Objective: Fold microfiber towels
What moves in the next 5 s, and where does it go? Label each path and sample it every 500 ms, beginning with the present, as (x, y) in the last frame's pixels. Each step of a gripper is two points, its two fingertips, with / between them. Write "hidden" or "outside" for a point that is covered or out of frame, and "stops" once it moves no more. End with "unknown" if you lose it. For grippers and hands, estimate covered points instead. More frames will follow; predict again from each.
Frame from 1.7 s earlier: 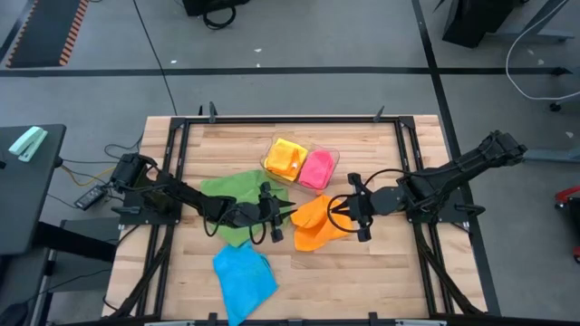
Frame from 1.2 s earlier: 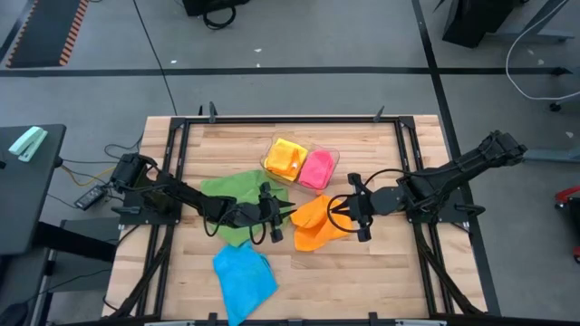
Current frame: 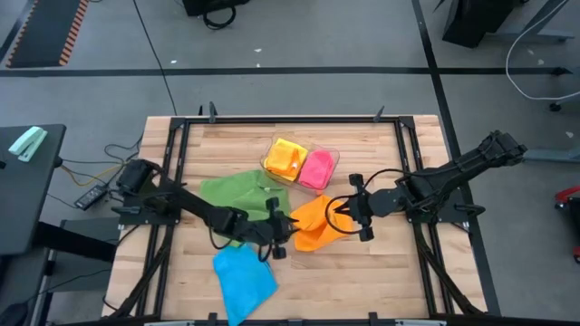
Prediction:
orange microfiber towel: (320, 223) (320, 223) (320, 223) (320, 223) (320, 223) (320, 223) (313, 224) (310, 229) (315, 238) (330, 246) (346, 244)
robot's left gripper: (299, 221)/(300, 228) (299, 216)/(299, 224) (294, 218)/(293, 225) (292, 214)/(292, 222) (291, 213)/(290, 220) (293, 212)/(293, 216) (290, 217)/(290, 217) (290, 220)/(290, 220) (296, 232)/(296, 233) (309, 233)/(309, 235) (314, 226)/(314, 228)
robot's right gripper: (334, 211)/(334, 210) (335, 211)/(335, 210) (335, 211)/(335, 210) (335, 211)/(335, 210) (335, 211)/(335, 210) (335, 211)/(335, 210) (335, 211)/(335, 210) (336, 215)/(336, 214) (344, 224)/(344, 223) (356, 234)/(356, 233) (366, 228)/(366, 228)

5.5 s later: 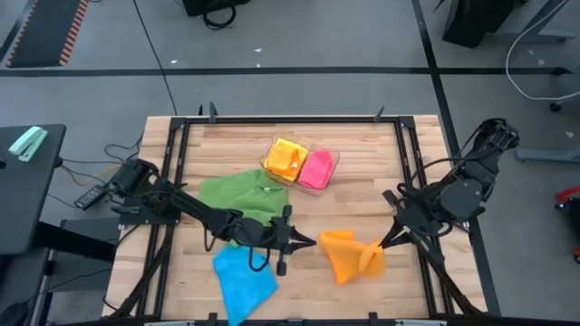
orange microfiber towel: (351, 255) (337, 240) (329, 228) (328, 216) (331, 229) (336, 251) (343, 271) (342, 261) (342, 270) (338, 282) (323, 247)
robot's left gripper: (316, 242)/(316, 244) (321, 228)/(321, 239) (321, 221)/(322, 233) (313, 215)/(314, 224) (309, 218)/(309, 220) (309, 243)/(309, 244) (312, 257)/(312, 257) (314, 248)/(313, 249) (307, 271)/(306, 273) (306, 262)/(305, 263) (302, 239)/(302, 240)
robot's right gripper: (379, 248)/(379, 248) (347, 209)/(347, 208) (335, 193)/(335, 192) (337, 189)/(337, 188) (341, 202)/(341, 201) (362, 245)/(362, 244) (395, 279)/(394, 278) (362, 216)/(362, 215) (408, 279)/(407, 278) (367, 219)/(367, 218) (356, 201)/(356, 200)

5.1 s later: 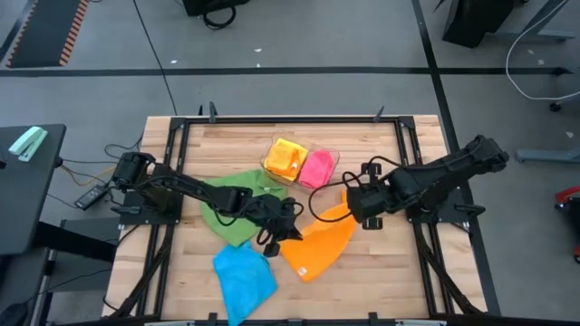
orange microfiber towel: (320, 240) (322, 236) (321, 237) (322, 235) (322, 235) (322, 235) (324, 235) (332, 242) (342, 254) (348, 261) (349, 262)
robot's left gripper: (303, 239)/(302, 240) (297, 233)/(297, 234) (295, 232)/(295, 233) (296, 227)/(296, 229) (298, 226)/(298, 227) (299, 226)/(299, 227) (302, 224)/(302, 226) (302, 227)/(302, 234) stops
robot's right gripper: (358, 197)/(358, 197) (350, 188)/(349, 183) (345, 209)/(343, 193) (335, 256)/(329, 240) (323, 272)/(317, 258) (314, 287)/(308, 276) (314, 283)/(314, 282) (361, 311)/(361, 311) (392, 301)/(391, 300) (388, 288)/(383, 279) (359, 254)/(357, 246)

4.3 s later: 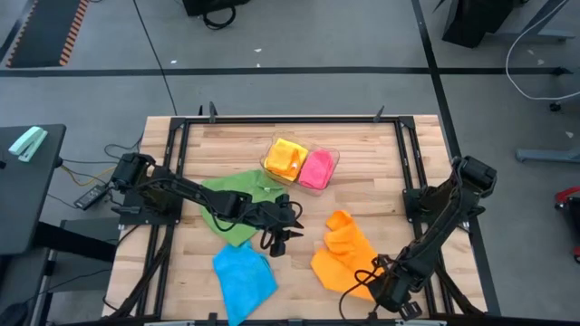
orange microfiber towel: (348, 261) (349, 262) (349, 263) (347, 261) (342, 256) (339, 253) (339, 252) (352, 261) (365, 271) stops
robot's left gripper: (303, 228)/(303, 235) (303, 228)/(303, 235) (303, 228)/(303, 234) (303, 228)/(303, 234) (305, 234)/(304, 239) (305, 234)/(304, 239) (308, 230)/(308, 234) (315, 230)/(315, 234) (316, 228)/(316, 231) (310, 228)/(310, 232) (309, 227)/(309, 231)
robot's right gripper: (393, 301)/(389, 294) (366, 258)/(364, 249) (354, 262)/(351, 253) (345, 257)/(345, 256) (319, 247)/(318, 245) (334, 261)/(330, 251) (350, 275)/(345, 265) (384, 300)/(379, 290) (360, 279)/(355, 269) (335, 259)/(330, 249) (335, 246)/(333, 241)

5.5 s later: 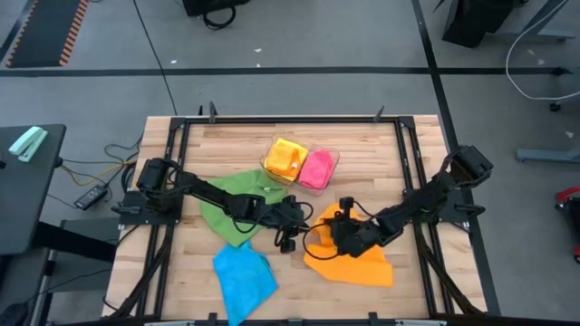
orange microfiber towel: (346, 251) (345, 249) (345, 249) (345, 248) (345, 247) (345, 245) (345, 245) (345, 245) (345, 244) (347, 246) (356, 258)
robot's left gripper: (308, 227)/(308, 231) (306, 220)/(307, 226) (303, 219)/(304, 229) (307, 217)/(309, 227) (304, 217)/(304, 218) (304, 216)/(304, 217) (304, 211)/(307, 222) (308, 215)/(308, 216) (305, 209)/(305, 209) (300, 206)/(299, 207) (301, 208)/(300, 212)
robot's right gripper: (324, 219)/(324, 219) (326, 220)/(326, 214) (326, 222)/(326, 214) (324, 222)/(325, 215) (324, 224)/(325, 217) (326, 245)/(325, 237) (327, 248)/(326, 240) (328, 249)/(327, 241) (334, 260)/(332, 253) (346, 266)/(344, 261) (364, 285)/(361, 280)

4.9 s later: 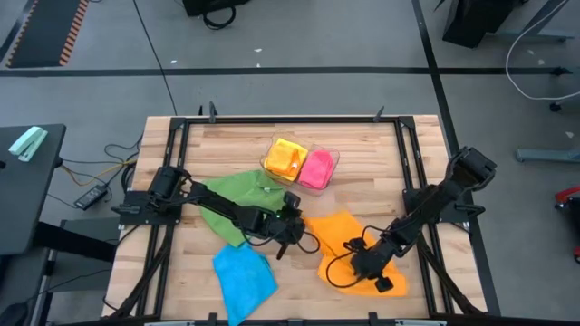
orange microfiber towel: (353, 255) (365, 270) (366, 271) (366, 271) (366, 271) (365, 271) (363, 273) (362, 278) (360, 275) (355, 269) (354, 267)
robot's left gripper: (301, 210)/(301, 212) (307, 213)/(306, 223) (316, 223)/(315, 231) (315, 226)/(314, 231) (323, 240)/(322, 245) (319, 240)/(318, 245) (318, 239)/(317, 243) (317, 239)/(316, 242) (318, 239)/(317, 241) (316, 238)/(316, 240) (314, 235)/(314, 237)
robot's right gripper: (358, 280)/(356, 275) (369, 294)/(365, 289) (339, 253)/(337, 248) (342, 268)/(339, 263) (347, 267)/(345, 262) (340, 284)/(336, 279) (345, 303)/(341, 298) (340, 267)/(337, 262) (325, 239)/(323, 234) (334, 228)/(333, 223) (357, 219)/(357, 214)

